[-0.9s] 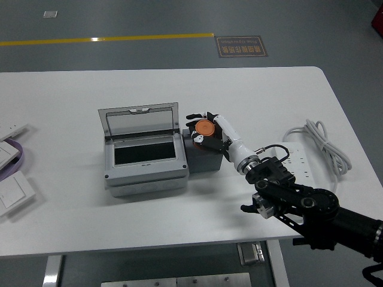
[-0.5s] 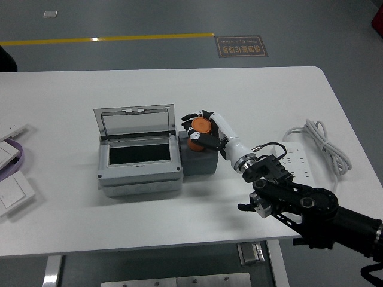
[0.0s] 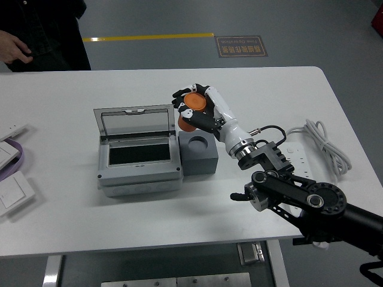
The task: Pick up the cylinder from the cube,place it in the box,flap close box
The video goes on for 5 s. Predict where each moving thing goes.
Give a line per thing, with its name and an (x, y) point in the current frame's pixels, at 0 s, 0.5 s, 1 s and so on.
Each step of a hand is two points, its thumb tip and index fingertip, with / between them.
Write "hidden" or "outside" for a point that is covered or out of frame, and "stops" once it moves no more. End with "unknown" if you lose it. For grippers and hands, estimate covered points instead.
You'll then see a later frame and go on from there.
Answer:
orange cylinder: (191, 112) (145, 105) (150, 138) (148, 150) (142, 150) (143, 158) (151, 160) (151, 160) (151, 160) (151, 160) hidden
gray box with transparent flap: (139, 151) (139, 151) (139, 151) (140, 152) (141, 152) (141, 152) (141, 152) (141, 154) (141, 158) stops
white and black robot hand: (181, 112)/(173, 96) (125, 116)/(114, 103) (138, 151)/(127, 129) (137, 162)/(126, 141) (122, 162)/(116, 137) (113, 170)/(112, 129) (110, 141)/(116, 104) (124, 100)/(132, 78) (129, 121)/(131, 104) (120, 146)/(121, 132) (127, 153)/(127, 140)
human hand on the left: (31, 52)/(32, 60) (87, 86)/(87, 98) (109, 101)/(95, 125) (117, 108)/(99, 137) (117, 108)/(101, 138) (118, 108)/(101, 138) (119, 109)/(101, 138) (119, 110)/(101, 138) (119, 111)/(101, 138) (117, 113)/(101, 139) (107, 71)/(108, 82)
human hand on the right: outside outside (163, 105)/(180, 134) (166, 105)/(181, 135) (168, 105)/(182, 135) (169, 105)/(181, 132) (169, 107)/(181, 130) (171, 107)/(181, 133) (170, 105)/(183, 127) (168, 110)/(188, 129) (178, 88)/(187, 95)

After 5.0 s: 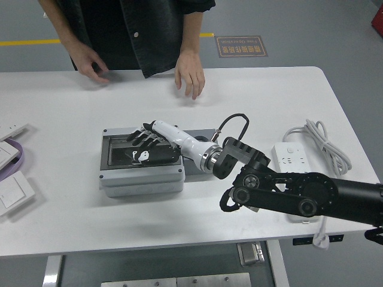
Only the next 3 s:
white and black robot hand: (127, 153)/(127, 140) (169, 97)/(170, 83) (234, 87)/(227, 68) (254, 83)/(249, 63) (265, 79)/(262, 59) (269, 78)/(267, 57) (270, 79)/(268, 58)
human hand on the left: (107, 71)/(108, 82) (43, 63)/(36, 71) outside outside outside outside outside

